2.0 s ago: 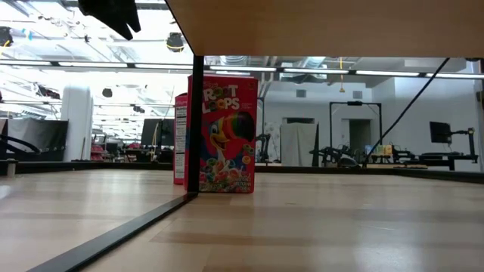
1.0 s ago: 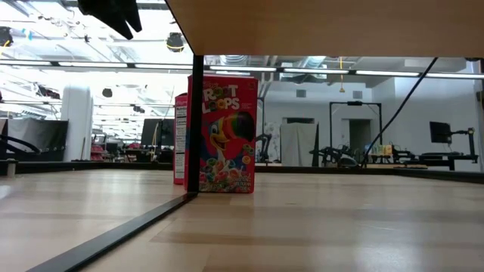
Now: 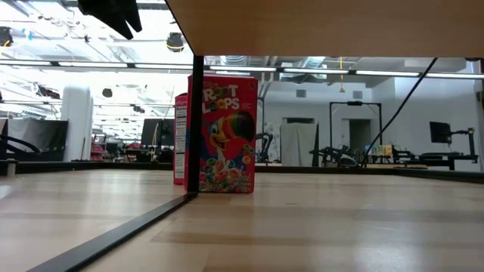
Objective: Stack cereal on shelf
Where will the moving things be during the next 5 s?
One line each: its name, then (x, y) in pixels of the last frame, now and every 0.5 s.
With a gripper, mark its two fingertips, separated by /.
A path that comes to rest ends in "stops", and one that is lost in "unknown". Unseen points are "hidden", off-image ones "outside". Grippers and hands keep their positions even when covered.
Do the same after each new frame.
robot's left gripper: (134, 38)/(141, 31) (134, 38)/(141, 31) (133, 38)/(141, 31) (134, 37)/(143, 31) (135, 37)/(143, 31) (137, 36)/(146, 27) (148, 46)/(155, 39) (149, 49)/(154, 42) (148, 49)/(155, 42) (148, 49)/(155, 42) (157, 43)/(163, 31)

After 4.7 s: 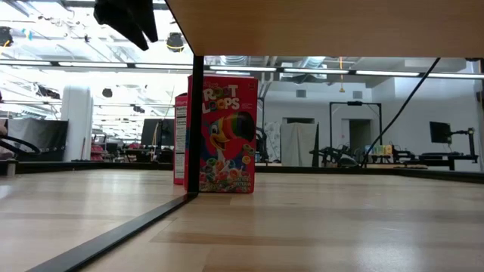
robot's left gripper: (149, 49)/(156, 41) (158, 43)/(164, 32) (158, 43)/(163, 33) (157, 44)/(163, 34) (158, 43)/(163, 34) (158, 43)/(163, 35) (157, 44)/(162, 35) (156, 44)/(161, 36) (156, 44)/(161, 36) (157, 13)/outside outside

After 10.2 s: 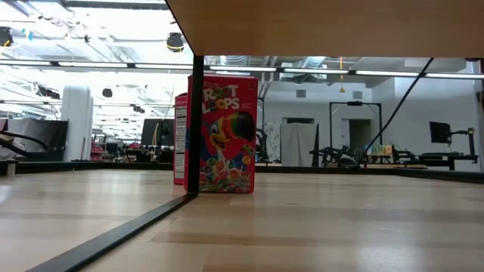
robot's left gripper: outside outside outside outside outside outside outside (157, 19)/(171, 7) (186, 77)/(200, 58) (192, 101)/(211, 83) (183, 123)/(204, 110)
robot's right gripper: outside outside outside outside outside outside outside outside/(360, 7) (356, 9)/(359, 18) stops

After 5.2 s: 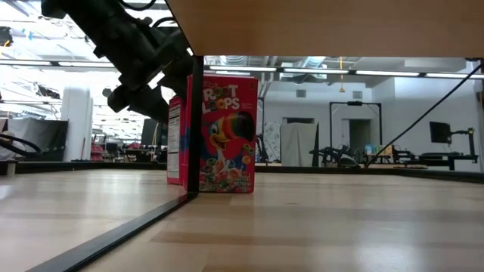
red Froot Loops cereal box: (192, 140) (197, 134) (215, 66) hidden hidden hidden hidden hidden hidden hidden hidden
robot's left gripper: (184, 122)/(203, 110) (195, 112)/(206, 104) (208, 46)/(215, 39) outside outside outside outside outside outside outside outside
robot's right gripper: (356, 9)/(359, 19) (351, 3)/(354, 15) outside outside outside outside outside outside outside outside outside

